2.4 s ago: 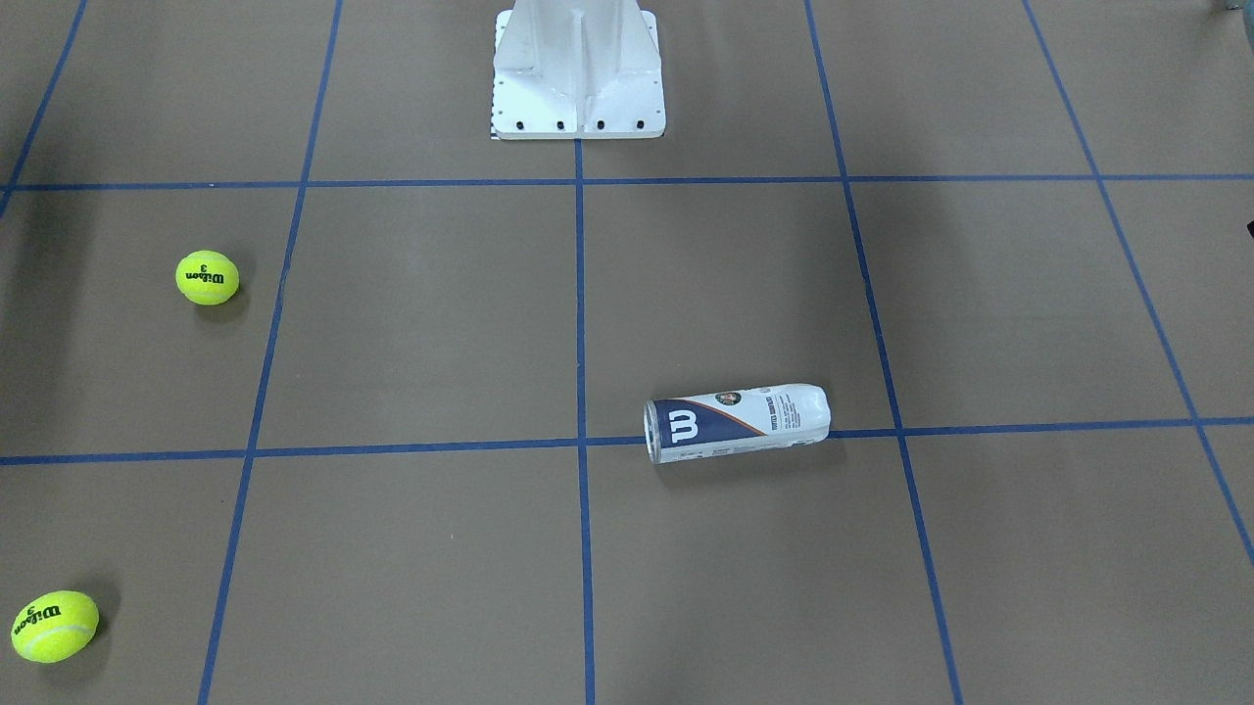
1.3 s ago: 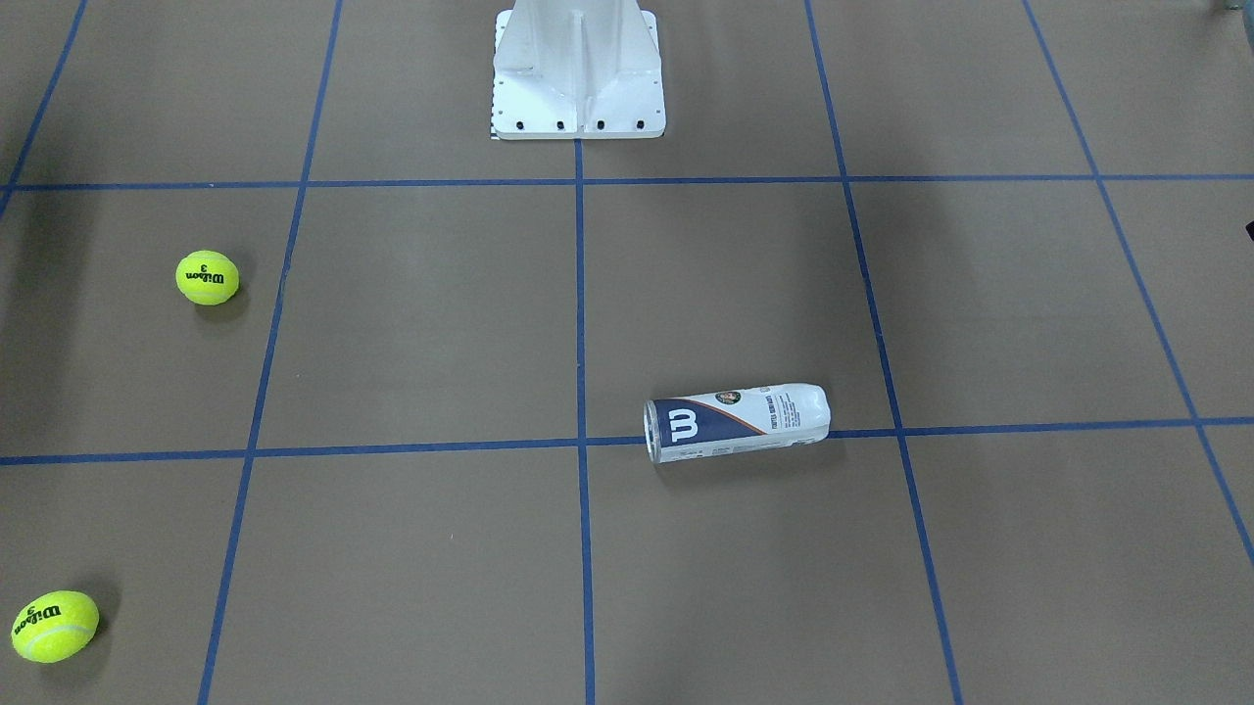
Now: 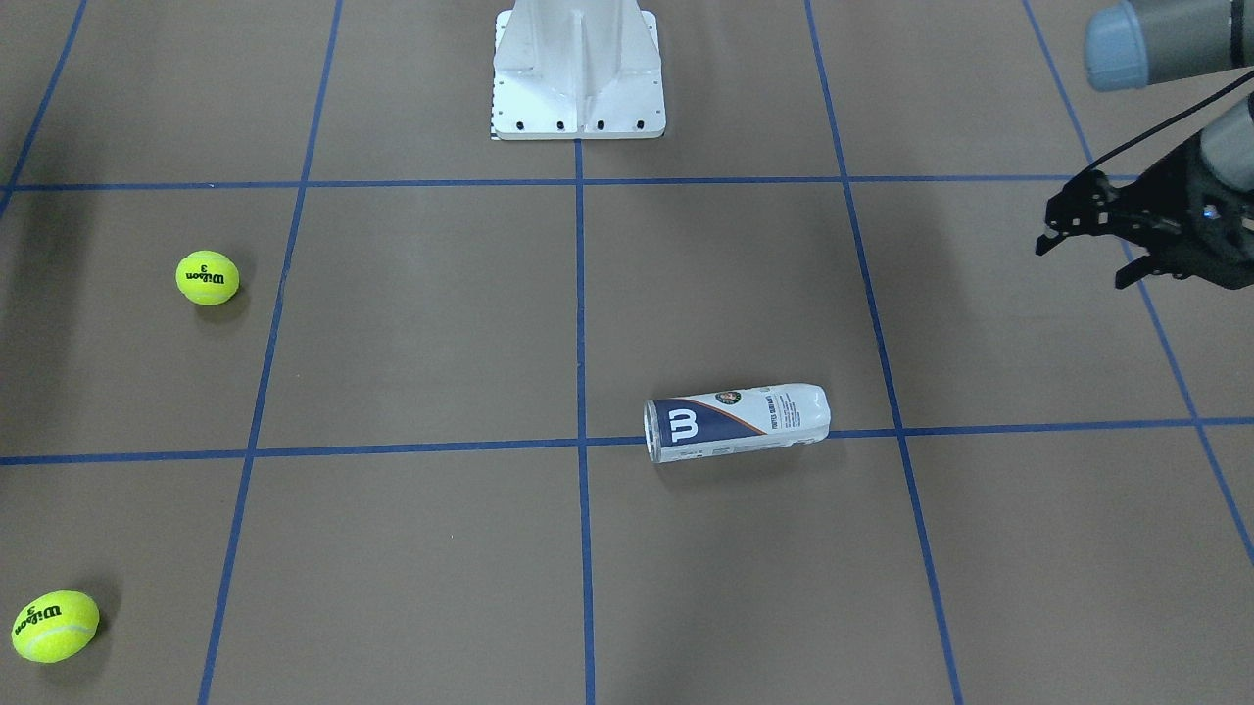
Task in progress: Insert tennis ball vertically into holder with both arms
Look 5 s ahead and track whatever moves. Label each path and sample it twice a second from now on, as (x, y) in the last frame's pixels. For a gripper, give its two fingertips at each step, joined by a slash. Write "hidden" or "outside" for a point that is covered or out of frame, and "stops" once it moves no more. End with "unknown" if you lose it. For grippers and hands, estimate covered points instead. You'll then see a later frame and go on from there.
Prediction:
robot's left gripper: (1114, 282)/(1041, 251) (968, 308)/(900, 259) (808, 349)/(747, 291) (718, 357)/(662, 300) (664, 375)/(623, 318) (655, 402)/(640, 338) (649, 410)/(644, 346) (642, 434)/(633, 371) (650, 442)/(640, 380) (657, 453)/(646, 391) (660, 464)/(649, 403)

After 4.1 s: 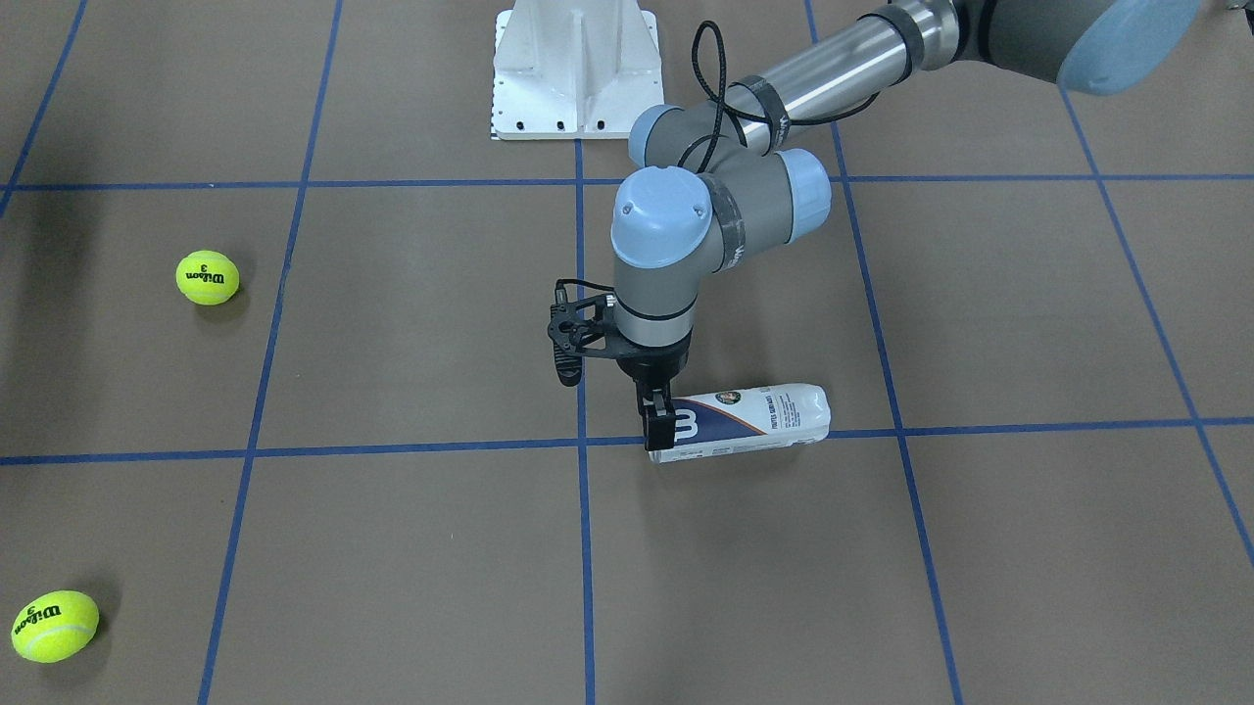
Wilson tennis ball can: (737, 423) (737, 423) (737, 423) (738, 424) (739, 425) (701, 430) (663, 435) (618, 418) (590, 383) (576, 341) (562, 298)
robot's left gripper: (653, 444)/(643, 382) (658, 456)/(647, 394) (661, 466)/(650, 404) (662, 468)/(651, 407) (661, 468)/(650, 411) (651, 467)/(641, 417) (609, 475)/(591, 423) (567, 453)/(532, 396) (579, 399)/(536, 339) (570, 309)/(527, 254) (569, 278)/(529, 227)
robot's right gripper: outside outside outside outside outside outside outside outside outside (25, 295)/outside (136, 299)/(57, 306)

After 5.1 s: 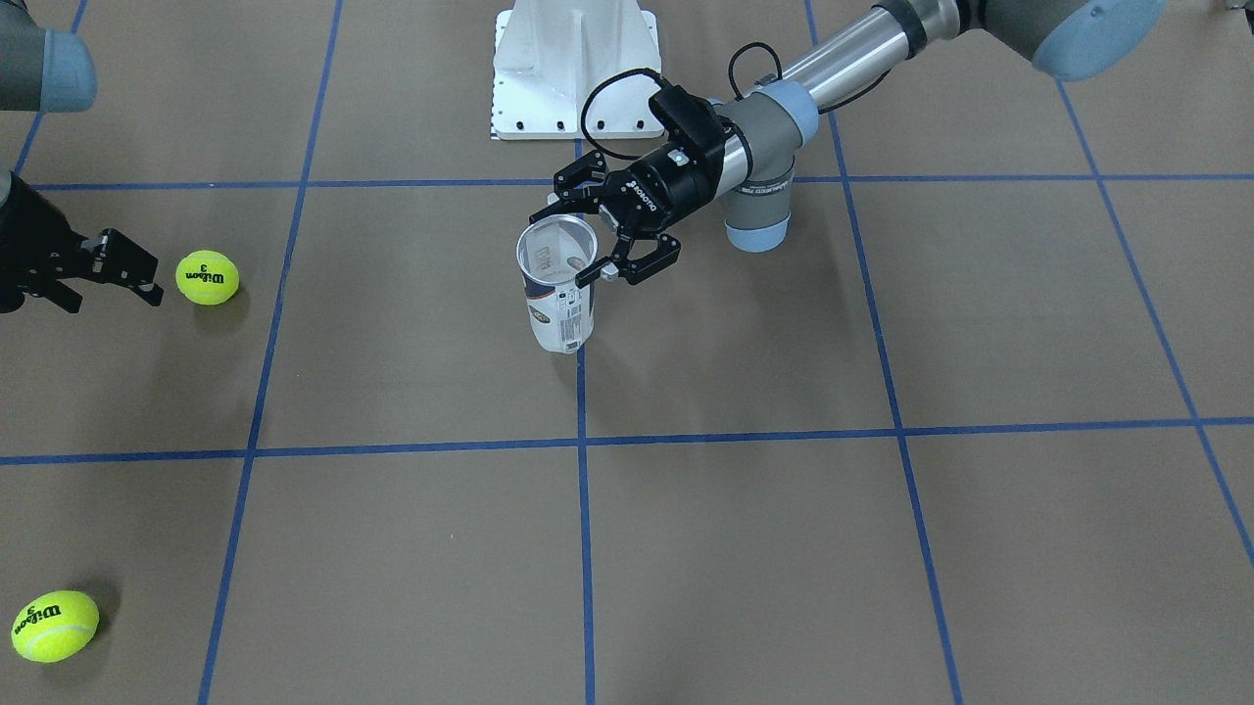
yellow tennis ball: (208, 278) (208, 278) (208, 278) (208, 278) (208, 278) (213, 279) (247, 287) (281, 295) (347, 264) (413, 235) (470, 215)
robot's right gripper: (159, 299)/(83, 305) (207, 286)/(134, 294) (231, 276)/(160, 284) (251, 274)/(183, 279) (249, 280)/(181, 284) (244, 283)/(195, 285) (266, 295)/(215, 297) (330, 304)/(274, 301) (405, 272)/(349, 268) (450, 246)/(392, 246) (512, 231)/(454, 230)

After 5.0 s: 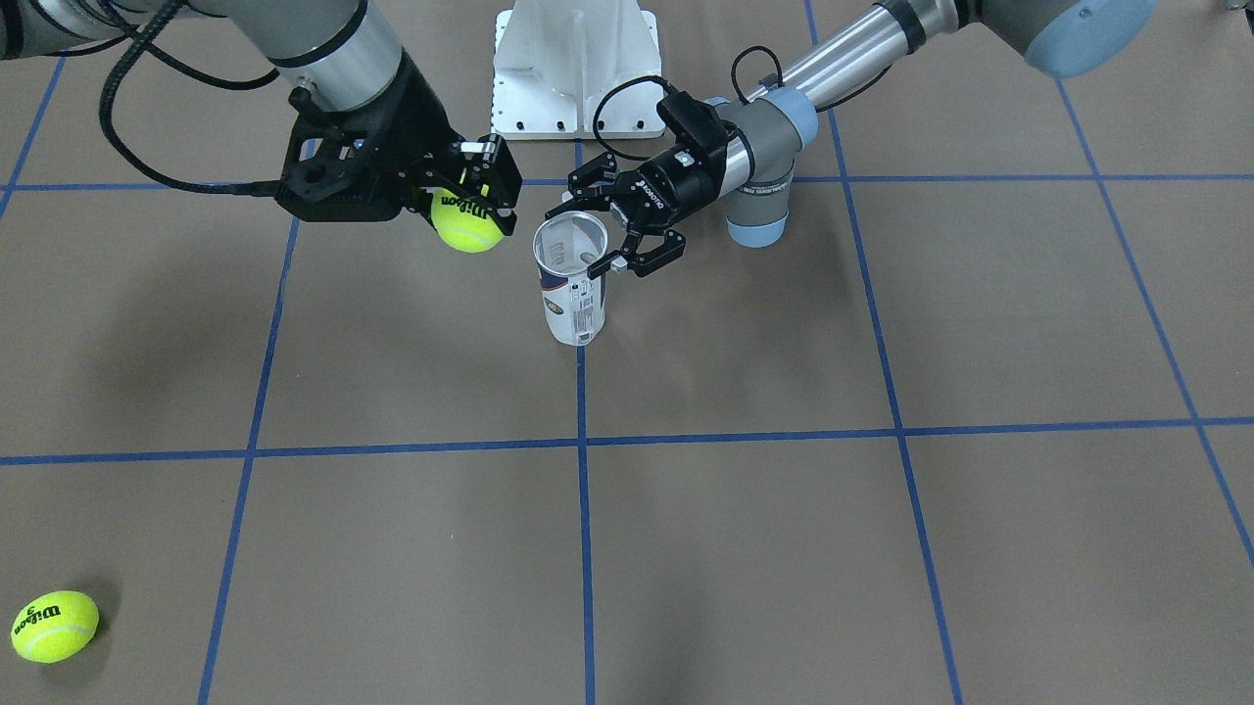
yellow tennis ball: (470, 215) (498, 213) (527, 210) (551, 207) (555, 206) (561, 250) (567, 294) (570, 319) stops
robot's right gripper: (512, 231)/(454, 230) (561, 225)/(505, 223) (583, 225)/(527, 223) (586, 225)/(530, 223) (589, 223)/(533, 222) (596, 225)/(526, 223) (594, 227)/(516, 225) (478, 319)/(398, 309) (224, 524)/(141, 501) (83, 620)/(1, 590) (77, 635)/(6, 597)

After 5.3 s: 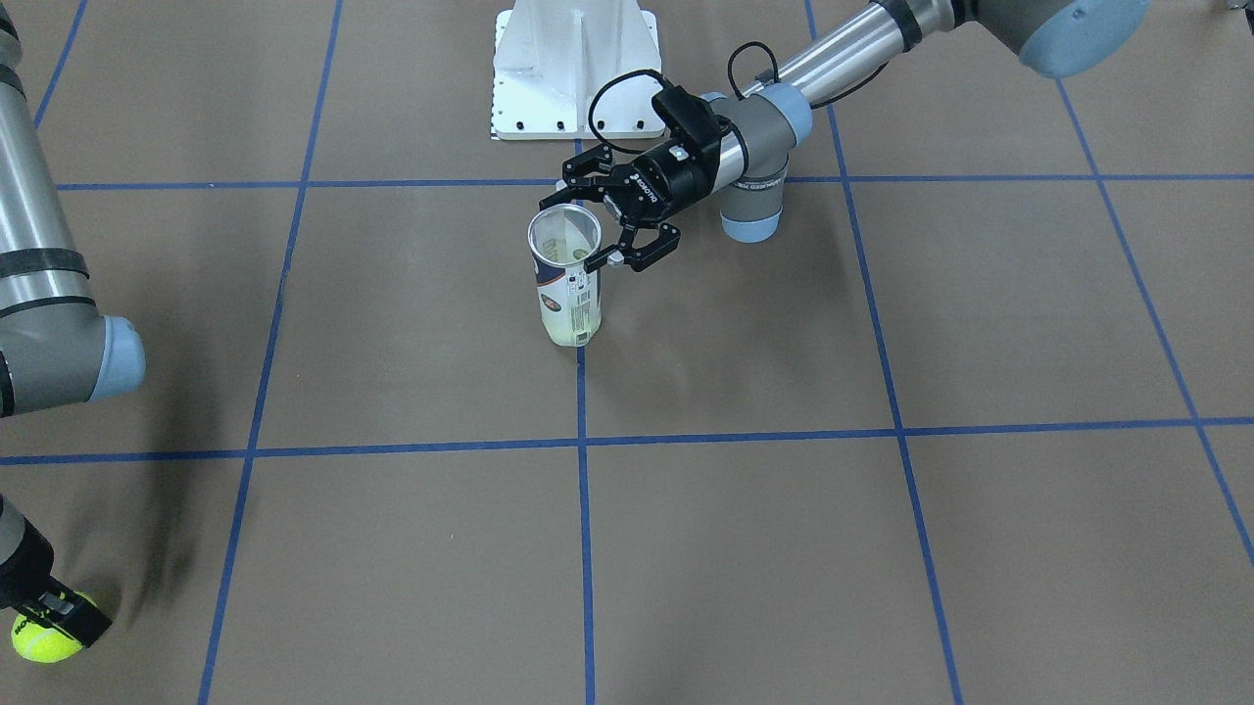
yellow tennis ball: (55, 627) (66, 624) (76, 621) (310, 424) (403, 336) (474, 267) (545, 198) (555, 226) (564, 255) (566, 267) (568, 280)
robot's left gripper: (583, 264)/(542, 212) (582, 264)/(541, 211) (582, 264)/(541, 211) (581, 265)/(540, 212) (581, 264)/(540, 211) (579, 264)/(540, 213) (580, 264)/(540, 213) (582, 266)/(542, 215) (585, 268)/(544, 217) (584, 262)/(541, 208) (637, 221)/(590, 164)
robot's right gripper: (88, 636)/(20, 598) (91, 634)/(32, 601) (118, 621)/(70, 592) (349, 434)/(306, 403) (527, 244)/(481, 223) (570, 203)/(522, 186) (579, 205)/(531, 189) (583, 204)/(536, 188) (591, 209)/(524, 186) (583, 216)/(517, 191) (515, 260)/(450, 232)

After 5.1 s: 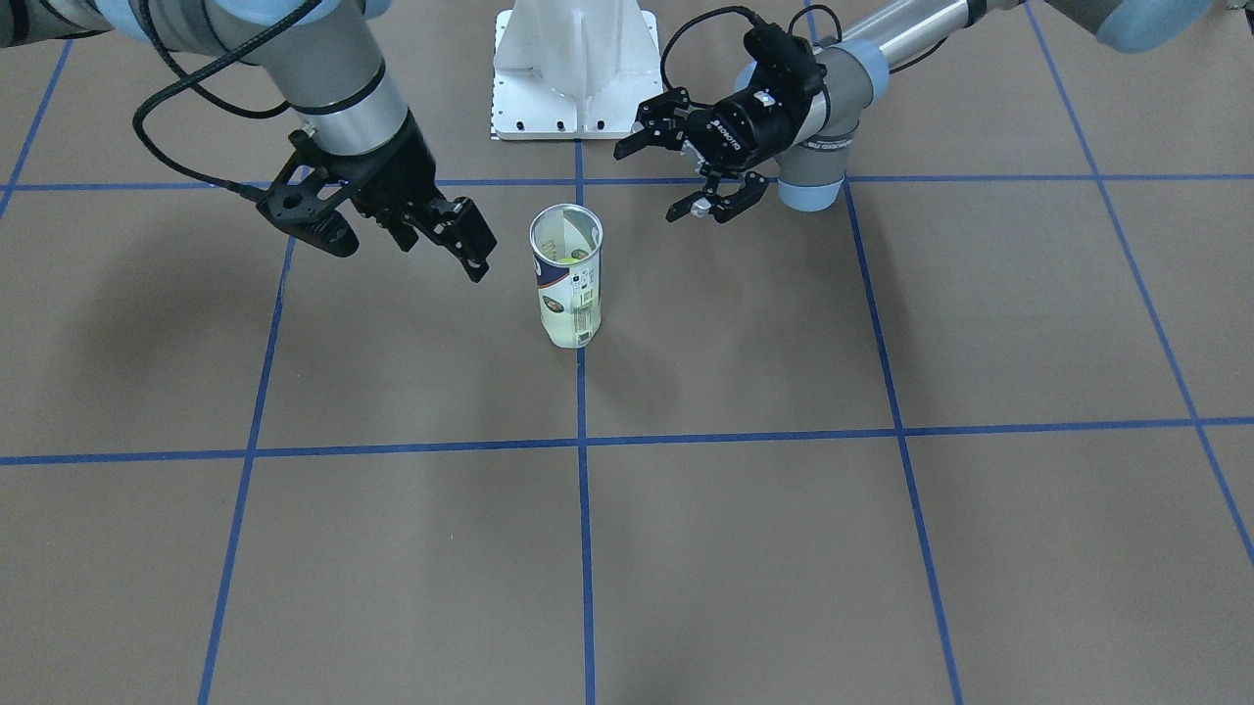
robot's left gripper: (666, 214)/(617, 157) (793, 321)/(722, 276) (940, 452)/(845, 425) (1102, 505)/(997, 487) (1230, 453)/(1136, 451) outside/(1224, 375) outside outside outside outside outside
robot's right gripper: (480, 277)/(415, 250) (307, 343)/(233, 319) (142, 405)/(58, 384) (23, 423)/outside outside outside outside outside outside outside outside

